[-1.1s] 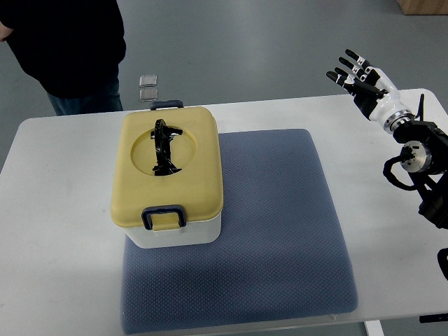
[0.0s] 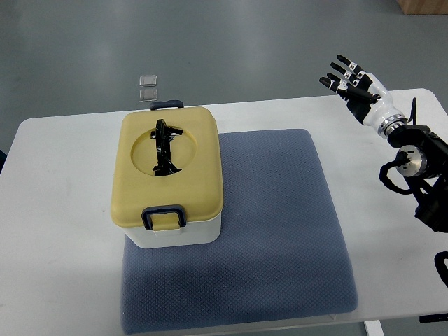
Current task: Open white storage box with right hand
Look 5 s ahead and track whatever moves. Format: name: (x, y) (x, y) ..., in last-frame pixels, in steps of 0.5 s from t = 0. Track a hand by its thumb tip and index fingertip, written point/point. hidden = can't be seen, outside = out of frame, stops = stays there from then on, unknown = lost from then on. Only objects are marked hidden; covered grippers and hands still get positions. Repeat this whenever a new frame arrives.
yellow lid with black handle: (167, 166) (167, 166) (167, 166) (167, 166) (167, 166) (167, 166) (167, 166) (167, 166) (167, 166) (167, 165) (155, 159)
white storage box: (170, 183) (170, 183) (170, 183) (170, 183) (170, 183) (170, 183) (170, 183) (170, 183) (170, 183) (170, 183) (159, 184)
white five-fingered robot hand: (338, 91)/(338, 57) (337, 92)/(336, 57) (328, 97)/(326, 62) (283, 74)/(282, 23) (231, 107)/(180, 59) (184, 135)/(115, 122) (190, 141)/(123, 144) (188, 142)/(137, 146) (180, 142)/(148, 146) (172, 139)/(149, 144) (156, 128)/(130, 133)

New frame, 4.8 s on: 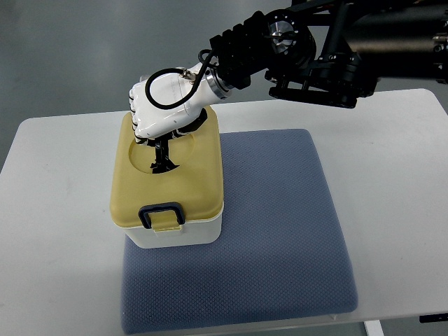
yellow lid with black handle: (167, 165) (139, 152) (143, 157) (146, 170) (145, 148) (217, 103) (271, 122) (280, 154) (281, 180) (282, 185) (282, 186)
white storage box: (170, 183) (144, 186) (150, 188) (146, 196) stops
white five-fingered robot hand: (169, 137)/(146, 143) (139, 114)/(107, 119) (142, 118)/(110, 124) (156, 134)/(127, 141) (160, 107)/(129, 112) (239, 64)/(212, 60) (296, 89)/(272, 81) (307, 126)/(284, 120) (306, 152)/(279, 146) (294, 144)/(251, 125) (277, 107)/(240, 64)

